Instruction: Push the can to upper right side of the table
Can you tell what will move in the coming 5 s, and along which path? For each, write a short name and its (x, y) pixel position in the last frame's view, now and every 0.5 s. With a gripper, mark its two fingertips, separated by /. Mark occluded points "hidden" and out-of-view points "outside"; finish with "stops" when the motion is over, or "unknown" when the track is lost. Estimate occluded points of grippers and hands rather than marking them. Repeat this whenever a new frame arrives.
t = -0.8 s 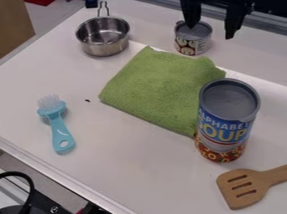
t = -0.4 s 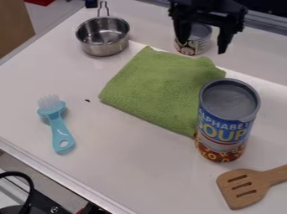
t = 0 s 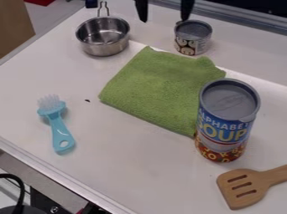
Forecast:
small mushroom can: (193, 38) (193, 38) (193, 38) (193, 38) (193, 38) (200, 40) (207, 42) (223, 48) (241, 55) (249, 61) (254, 66)
black robot gripper: (144, 22)/(185, 21) (140, 18)/(173, 11) (135, 14)/(161, 1) (155, 17)/(175, 4) (167, 31)/(185, 17) (174, 40)/(192, 25) (180, 48)/(199, 32) (196, 55)/(216, 38) (214, 58)/(237, 42) (224, 58)/(248, 43) (230, 58)/(256, 44)

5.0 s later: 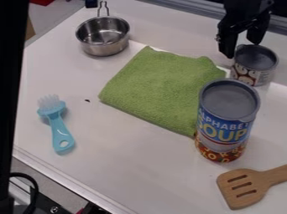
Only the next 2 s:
small mushroom can: (254, 66) (257, 73) (259, 76) stops
black robot gripper: (230, 58)/(256, 44) (231, 68)/(257, 56) (232, 60)/(262, 46) (197, 33)/(232, 25) (176, 17)/(213, 12)

